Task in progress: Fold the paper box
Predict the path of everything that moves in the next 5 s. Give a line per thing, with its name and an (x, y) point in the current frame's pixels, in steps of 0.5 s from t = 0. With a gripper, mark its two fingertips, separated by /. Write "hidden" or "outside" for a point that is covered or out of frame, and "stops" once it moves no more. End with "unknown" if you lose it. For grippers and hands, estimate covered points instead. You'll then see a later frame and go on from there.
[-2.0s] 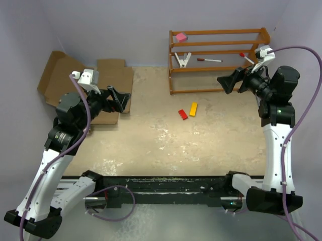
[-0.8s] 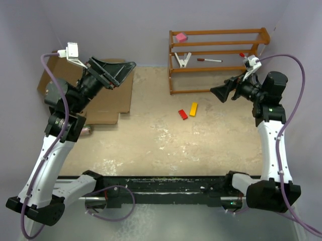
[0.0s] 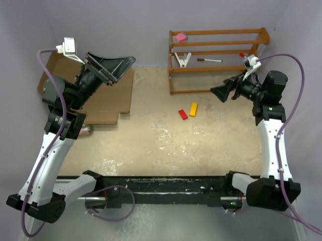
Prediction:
brown cardboard box blank: (87, 88) (87, 88) (87, 88) (87, 88) (87, 88) (87, 88) (89, 87) (97, 86) (121, 99) (142, 111) (145, 117)
red block: (183, 114) (183, 114) (183, 114) (183, 114) (183, 114) (183, 114) (183, 114) (183, 115) (185, 116) (191, 119) (193, 120)
robot's left gripper: (128, 59)/(133, 57) (126, 60)/(130, 57) (130, 60)/(131, 59) (118, 92)/(135, 94) (109, 116)/(124, 111) (119, 116)/(129, 106) (122, 114)/(126, 109) (127, 114)/(127, 114) (137, 134)/(137, 134) (141, 151)/(141, 151) (136, 146)/(148, 148)
robot's right gripper: (212, 88)/(224, 80) (212, 87)/(225, 79) (213, 86)/(226, 78) (206, 104)/(215, 95) (204, 106)/(213, 97) (204, 106)/(212, 98) (204, 106)/(212, 97) (204, 106)/(212, 97) stops

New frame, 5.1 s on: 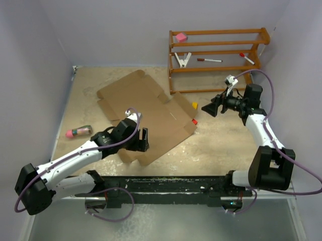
brown cardboard box blank: (145, 117) (145, 117) (145, 117) (145, 117) (146, 117) (146, 117) (146, 117) (147, 117) (147, 117) (147, 111) (152, 104)
robot's left gripper: (135, 144)/(148, 146) (132, 119)/(146, 119) (150, 113)/(154, 124) (152, 114)/(152, 131) (142, 111)/(153, 116) (116, 113)/(125, 108) (100, 114)/(107, 104) (96, 110)/(103, 98) (107, 109)/(112, 102) (108, 91)/(108, 91) (117, 84)/(117, 84)
robot's right gripper: (202, 108)/(211, 100) (202, 108)/(211, 100) (202, 108)/(211, 100) (201, 108)/(210, 100) (196, 96)/(206, 88) (186, 105)/(191, 102) (186, 104)/(186, 104) (186, 102)/(186, 102) (186, 102)/(186, 102) (186, 103)/(187, 103) (196, 96)/(200, 91)

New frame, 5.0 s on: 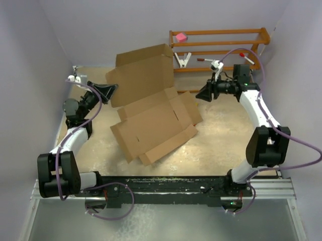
brown cardboard box blank: (152, 104) (159, 106) (163, 111) (164, 119) (163, 127) (161, 128) (161, 128) (161, 128) (161, 128) (161, 128) (167, 123)
robot's left gripper: (117, 84)/(117, 84) (126, 87)/(126, 87) (132, 92)/(132, 92) (133, 90)/(133, 90) (132, 87)/(132, 87) (129, 84)/(132, 87) (109, 92)/(121, 90) (110, 95)/(122, 93) stops
robot's right gripper: (196, 96)/(200, 91) (196, 81)/(204, 66) (194, 78)/(199, 67) (189, 81)/(193, 68) (198, 80)/(202, 66) (197, 78)/(201, 73) (199, 76)/(201, 75) (197, 81)/(205, 74) (182, 97)/(190, 93) (168, 98)/(174, 96) (172, 94)/(172, 94)

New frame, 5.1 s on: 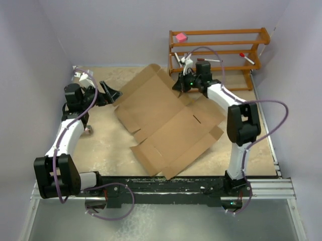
brown cardboard box blank: (169, 122) (183, 109) (188, 106) (187, 106) (188, 107) (188, 108) (189, 108) (189, 107) (189, 105) (187, 105) (185, 104)
robot's left gripper: (110, 95)/(121, 93) (110, 84)/(120, 85) (124, 82)/(133, 87) (111, 73)/(122, 78) (123, 72)/(131, 81) (132, 76)/(135, 83) (137, 79)/(138, 83) (138, 83)/(138, 83) (139, 84)/(139, 84) (137, 84)/(137, 84) (137, 86)/(137, 86)
robot's right gripper: (174, 88)/(174, 88) (194, 76)/(194, 75) (204, 73)/(204, 73) stops

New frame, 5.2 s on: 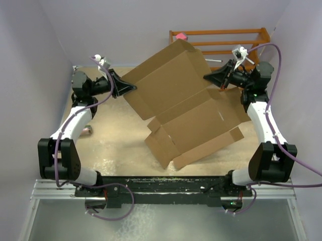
brown cardboard box blank: (185, 104) (173, 108) (161, 112) (162, 112) (164, 112) (166, 115) (167, 117) (171, 116) (160, 112) (149, 100) (142, 101)
robot's left gripper: (136, 86)/(136, 86) (133, 88)/(133, 88) (129, 86)/(129, 86) (130, 85)/(130, 85) (131, 86)/(131, 87) (131, 90)/(132, 93) (130, 86)/(131, 89) (133, 87)/(133, 88) (130, 87)/(130, 87) (117, 76)/(117, 76) (112, 74)/(112, 74)
robot's right gripper: (204, 75)/(204, 75) (203, 85)/(209, 75) (215, 87)/(224, 77) (195, 91)/(202, 80) (193, 84)/(193, 84) (195, 85)/(195, 85) (195, 87)/(195, 87) (196, 87)/(196, 87) (196, 89)/(199, 81) (218, 85)/(226, 77) (204, 94)/(212, 86)

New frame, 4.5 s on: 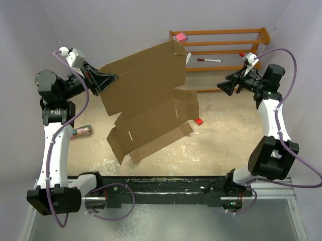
brown cardboard box blank: (148, 99) (142, 101) (144, 109) (147, 107) (151, 106) (153, 109) (156, 113) (160, 120) (163, 124) stops
robot's left gripper: (117, 75)/(117, 75) (111, 75)/(111, 75) (112, 87)/(112, 87) (114, 89)/(114, 89) (122, 89)/(122, 89) (130, 91)/(130, 91) (133, 101)/(133, 101) (133, 99)/(133, 99) (133, 98)/(133, 98) (133, 93)/(133, 93) (134, 91)/(134, 91)
robot's right gripper: (218, 84)/(226, 77) (203, 95)/(211, 87) (189, 101)/(195, 90) (179, 94)/(184, 87) (186, 93)/(186, 93) (195, 96)/(195, 96) (193, 100)/(193, 100) (196, 100)/(201, 94) (197, 94)/(197, 94) (192, 103)/(192, 102) (188, 111)/(189, 108)

